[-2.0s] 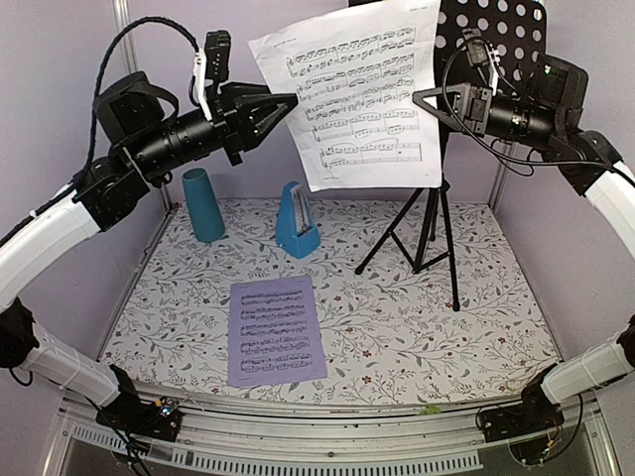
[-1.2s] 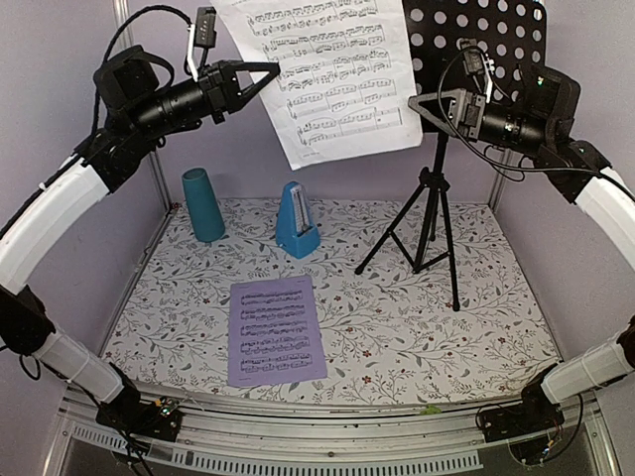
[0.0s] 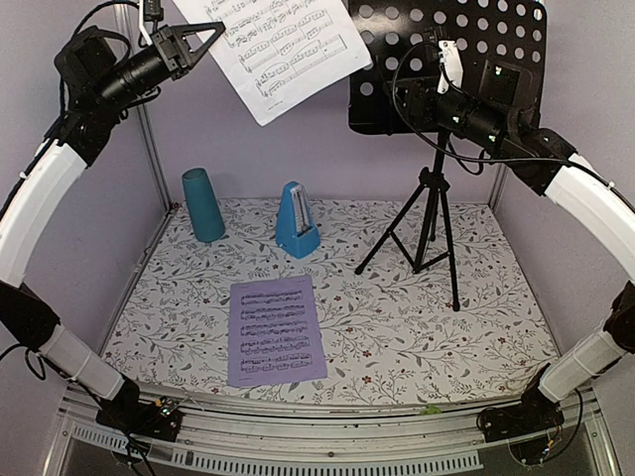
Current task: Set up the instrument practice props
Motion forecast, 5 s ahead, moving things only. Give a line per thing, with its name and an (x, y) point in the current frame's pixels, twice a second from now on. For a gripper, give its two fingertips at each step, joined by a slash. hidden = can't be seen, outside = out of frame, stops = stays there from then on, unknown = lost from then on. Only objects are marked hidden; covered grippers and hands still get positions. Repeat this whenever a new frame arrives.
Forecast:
white sheet music: (271, 21) (266, 28) (268, 36) (270, 44) (274, 54) (274, 56) (278, 58) (282, 61) (287, 65) (299, 64) (310, 56)
robot's left gripper: (222, 27)/(222, 27) (219, 30)/(219, 30) (221, 34)/(221, 34) (224, 40)/(224, 40) (228, 48)/(228, 48) (229, 51)/(229, 51) (234, 53)/(234, 53) (241, 56)/(241, 56) (243, 60)/(243, 60) (256, 61)/(256, 61) (262, 42)/(262, 42)
robot's right gripper: (384, 87)/(401, 84) (396, 77)/(413, 75) (383, 79)/(397, 77) (381, 80)/(388, 80) (381, 82)/(385, 82) (379, 83)/(385, 83) (380, 83)/(381, 83) (377, 93)/(388, 93) (384, 100)/(385, 100) (398, 108)/(399, 108) (398, 106)/(399, 106)

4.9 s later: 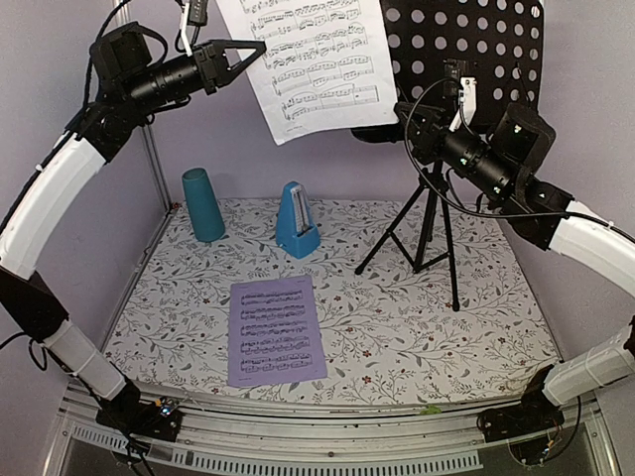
white sheet music: (310, 57) (310, 55) (303, 59) (311, 47) (313, 46) (315, 45) (316, 45) (327, 37) (346, 45) (359, 51) (360, 54)
robot's left gripper: (264, 47)/(264, 47) (263, 46)/(263, 46) (262, 57)/(262, 57) (264, 38)/(264, 38) (269, 51)/(269, 51) (262, 48)/(262, 48) (275, 37)/(275, 37) (279, 23)/(279, 23) (307, 43)/(307, 43) (321, 45)/(321, 45) (324, 41)/(325, 41)
robot's right gripper: (398, 107)/(399, 107) (398, 103)/(399, 103) (398, 102)/(399, 102) (397, 102)/(398, 102) (393, 102)/(394, 101) (392, 102)/(393, 101) (390, 102)/(391, 102) (388, 102)/(389, 102) (387, 102)/(388, 102) stops

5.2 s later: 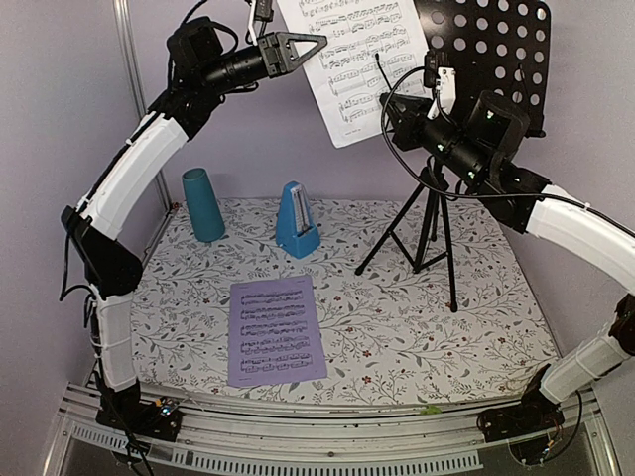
white sheet music: (358, 57) (360, 52) (361, 51) (361, 52) (360, 53) (361, 50) (368, 42) (368, 41) (368, 40) (372, 40) (387, 42)
robot's left gripper: (325, 42)/(325, 41) (324, 37)/(324, 37) (323, 34)/(326, 33) (324, 48)/(328, 47) (306, 42)/(309, 42) (309, 44)/(309, 44) (316, 36)/(316, 36) (320, 42)/(320, 42) (319, 42)/(319, 42) (319, 42)/(320, 42) (322, 53)/(325, 53)
robot's right gripper: (383, 99)/(384, 99) (371, 110)/(383, 109) (385, 106)/(414, 102) (420, 98)/(451, 90) (447, 89)/(467, 84) (463, 85)/(469, 88) (459, 83)/(461, 89) (463, 72)/(465, 79) (456, 64)/(456, 70) (456, 67)/(456, 67) (459, 89)/(459, 89)

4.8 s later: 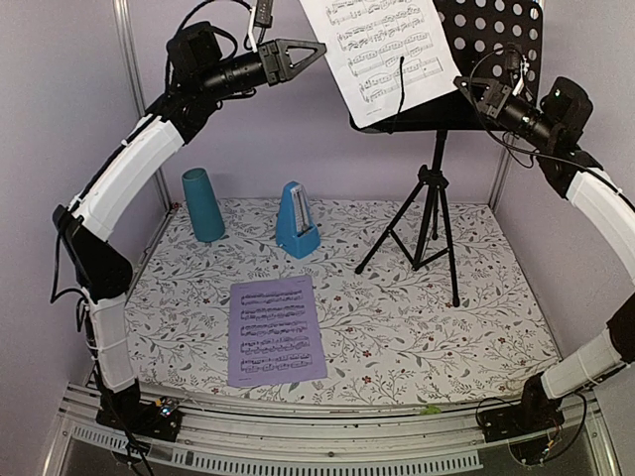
white sheet music: (383, 42) (396, 41) (407, 39) stops
robot's left gripper: (320, 49)/(323, 48) (323, 50)/(326, 50) (336, 65)/(339, 64) (349, 76)/(351, 76) (352, 101)/(355, 102) (352, 102)/(357, 102) (347, 104)/(357, 104) (345, 106)/(356, 107) (343, 107)/(356, 108) (353, 104)/(357, 105) (358, 110)/(358, 110)
robot's right gripper: (456, 81)/(456, 81) (459, 94)/(459, 94) (459, 106)/(459, 106) (458, 105)/(458, 105) stops

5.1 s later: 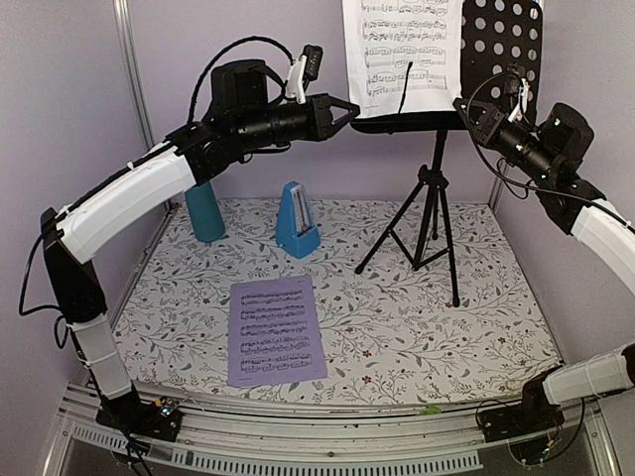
purple sheet music: (275, 330) (275, 330) (275, 330) (275, 330) (275, 330) (275, 330) (275, 330) (275, 330) (287, 329) (303, 328) (304, 327)
robot's left gripper: (358, 111)/(358, 111) (357, 116)/(357, 116) (354, 119)/(354, 119) (349, 121)/(352, 121) (315, 116)/(330, 115) (252, 182)/(273, 177) (216, 304)/(238, 295) (220, 334)/(244, 325) (242, 326)/(260, 319) (253, 328)/(266, 324) (262, 327)/(272, 323)
robot's right gripper: (456, 102)/(456, 102) (457, 109)/(457, 109) (458, 112)/(458, 112) (456, 117)/(459, 118) (458, 112)/(473, 118) (460, 159)/(486, 168) (434, 249)/(459, 258) (407, 285)/(434, 289) (364, 311)/(391, 311) (343, 317)/(365, 321) (331, 320)/(347, 323)

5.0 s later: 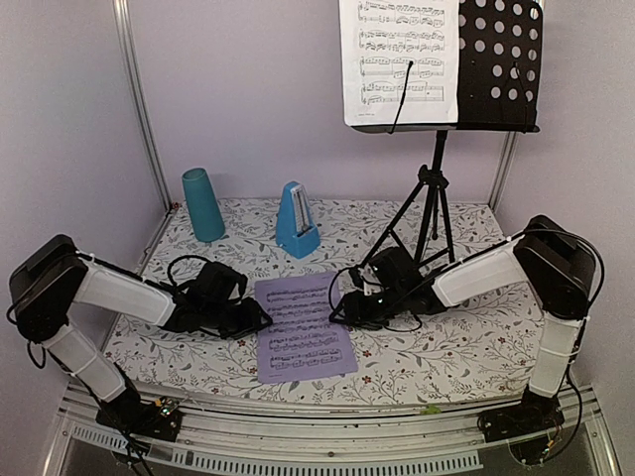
purple sheet music: (304, 327) (302, 324) (301, 312) (318, 266) (339, 224) (346, 185) (355, 181) (359, 193) (357, 205) (327, 190) (300, 175)
robot's left gripper: (262, 327)/(272, 323) (265, 318)/(265, 318) (270, 298)/(270, 298) (285, 263)/(285, 263) (285, 223)/(285, 223) (281, 185)/(281, 185) (280, 176)/(287, 187) (285, 167)/(291, 180) (300, 176)/(301, 182) (283, 179)/(283, 179) (256, 163)/(256, 163)
robot's right gripper: (331, 320)/(347, 323) (327, 320)/(342, 324) (330, 305)/(354, 309) (372, 258)/(391, 256) (401, 229)/(406, 220) (400, 186)/(399, 182) (405, 164)/(405, 164) (404, 165)/(404, 165) (400, 175)/(400, 175) (396, 177)/(414, 169) (441, 194)/(472, 197)

